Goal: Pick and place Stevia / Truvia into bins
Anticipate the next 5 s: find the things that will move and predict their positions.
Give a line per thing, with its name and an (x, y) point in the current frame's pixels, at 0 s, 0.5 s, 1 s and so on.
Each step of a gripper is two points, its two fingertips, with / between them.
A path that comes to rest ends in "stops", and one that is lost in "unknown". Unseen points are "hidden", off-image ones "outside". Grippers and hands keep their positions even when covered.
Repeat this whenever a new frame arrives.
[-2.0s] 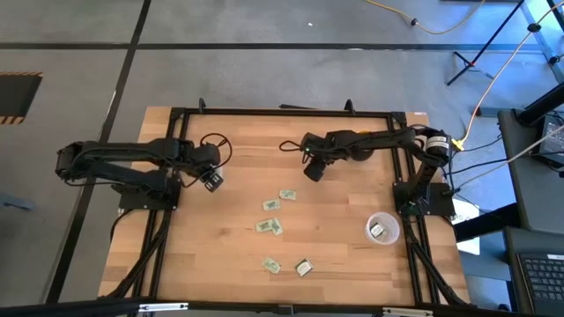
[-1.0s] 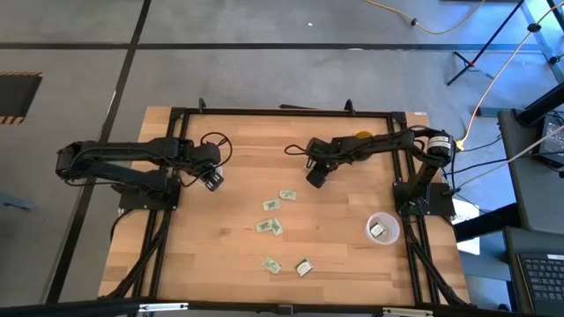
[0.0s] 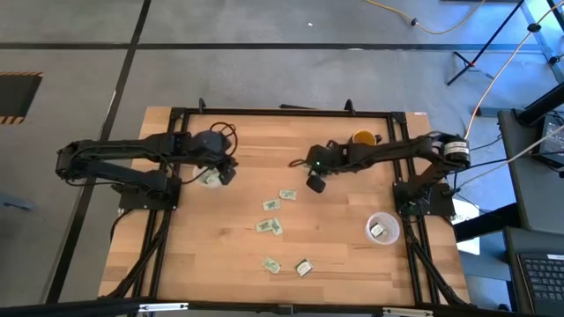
green stevia packet: hidden (292, 167) (288, 172) (286, 173) (284, 174) (281, 175) (265, 175) (233, 176) hidden hidden hidden
robot's left gripper: (235, 161)/(237, 164) (259, 166)/(262, 170) (274, 173)/(276, 177) (277, 172)/(279, 176) (279, 172)/(279, 175) (279, 174)/(279, 174) (264, 176)/(264, 176) (224, 174)/(224, 174) (208, 173)/(208, 173) (208, 174)/(208, 174) (210, 177)/(210, 178)
robot's right gripper: (314, 167)/(314, 167) (297, 169)/(297, 169) (293, 172)/(293, 172) (291, 175)/(291, 175) (290, 175)/(290, 175) (289, 177)/(289, 176) (292, 184)/(294, 174) (297, 185)/(299, 175) (296, 181)/(299, 171) (295, 183)/(298, 173) (295, 188)/(297, 178)

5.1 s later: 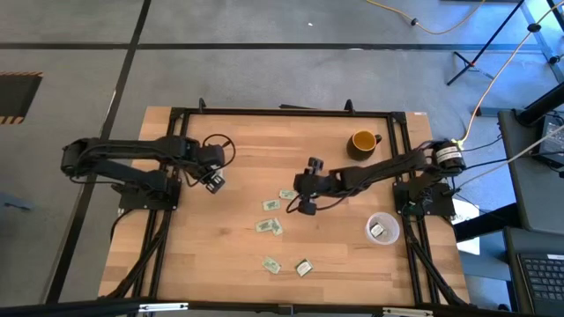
green stevia packet: (287, 195) (287, 195) (288, 192) (290, 190) (290, 187) (281, 198) (279, 202) (277, 201) (274, 201) hidden hidden
robot's left gripper: (210, 177)/(210, 177) (211, 173)/(213, 175) (213, 171)/(215, 172) (213, 171)/(215, 172) (227, 168)/(228, 170) (257, 184)/(256, 192) (272, 191)/(270, 201) (275, 194)/(273, 204) (274, 200)/(273, 202) (267, 203)/(267, 203) (233, 183)/(233, 183)
robot's right gripper: (295, 189)/(297, 179) (293, 197)/(295, 188) (294, 195)/(295, 190) (295, 192)/(295, 192) (292, 189)/(292, 189) (283, 204)/(283, 204) (282, 205)/(282, 205) (278, 204)/(278, 204) (279, 204)/(279, 204) (279, 204)/(278, 198) (280, 204)/(278, 195)

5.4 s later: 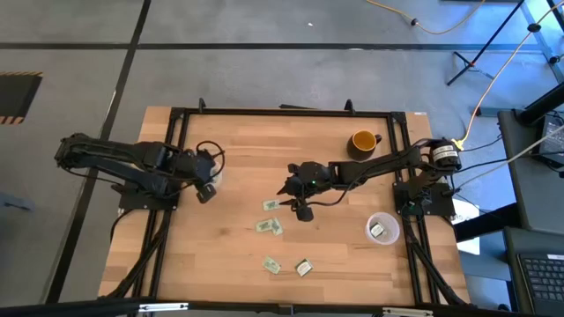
robot's left gripper: (213, 179)/(213, 179) (210, 174)/(210, 174) (209, 177)/(209, 177) (205, 174)/(206, 175) (204, 169)/(206, 172) (211, 158)/(213, 161) (211, 158)/(213, 161) (211, 158)/(214, 161) (213, 158)/(215, 161) (231, 162)/(231, 166) (252, 188)/(250, 193)
robot's right gripper: (279, 204)/(277, 195) (279, 204)/(277, 195) (279, 204)/(277, 195) (279, 204)/(277, 195) (279, 204)/(277, 195) (277, 208)/(276, 199) (277, 208)/(276, 202) (279, 206)/(278, 201) (280, 203)/(280, 203) (279, 200)/(279, 200) (277, 211)/(277, 211)

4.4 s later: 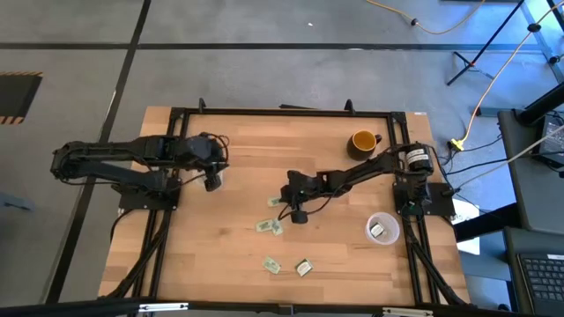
green stevia packet: (276, 202) (273, 207) (270, 210) (265, 207) (263, 206) (264, 206) (264, 205) (251, 189) hidden hidden hidden
robot's left gripper: (227, 162)/(228, 165) (246, 183)/(245, 187) (259, 195)/(257, 200) (261, 200)/(260, 204) (261, 202)/(259, 206) (262, 204)/(260, 206) (261, 205)/(261, 205) (255, 192)/(255, 192) (216, 173)/(216, 173) (207, 174)/(207, 174) (206, 168)/(207, 169)
robot's right gripper: (280, 201)/(280, 201) (277, 207)/(277, 207) (273, 211)/(273, 211) (270, 207)/(270, 207) (269, 206)/(269, 206) (270, 205)/(270, 205) (269, 204)/(269, 204) (274, 206)/(273, 199) stops

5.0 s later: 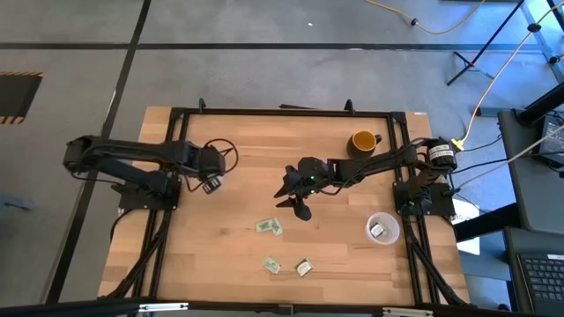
robot's left gripper: (206, 168)/(207, 169) (205, 165)/(207, 168) (213, 161)/(215, 164) (231, 164)/(233, 167) (231, 164)/(233, 167) (231, 164)/(233, 167) (231, 164)/(233, 167) (238, 173)/(238, 176) (264, 201)/(260, 208) (272, 214)/(268, 222) (272, 222)/(267, 230)
robot's right gripper: (276, 206)/(275, 198) (278, 210)/(276, 201) (279, 222)/(276, 212) (276, 225)/(274, 218) (281, 234)/(279, 228) (283, 231)/(281, 225) (284, 227)/(284, 227) (280, 224)/(280, 224) (280, 237)/(280, 237) (277, 239)/(277, 239) (275, 235)/(275, 235)

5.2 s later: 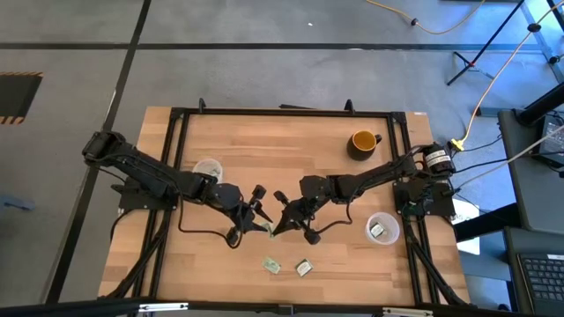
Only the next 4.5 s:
green stevia packet: (270, 231) (270, 231) (270, 231) hidden hidden hidden hidden hidden hidden (207, 173)
robot's left gripper: (272, 223)/(268, 230) (271, 226)/(270, 227) (265, 223)/(265, 223) (226, 176)/(226, 176) (206, 171)/(206, 171) (203, 174)/(203, 174) (202, 174)/(204, 177) (234, 172)/(236, 176) (239, 183)/(240, 188) (247, 202)/(247, 207)
robot's right gripper: (274, 235)/(274, 235) (273, 235)/(273, 235) (275, 231)/(271, 223) (277, 221)/(273, 213) (277, 220)/(273, 211) (277, 220)/(274, 211) (278, 222)/(274, 213) (277, 223)/(273, 214) (274, 221)/(271, 212) (274, 226)/(271, 217)

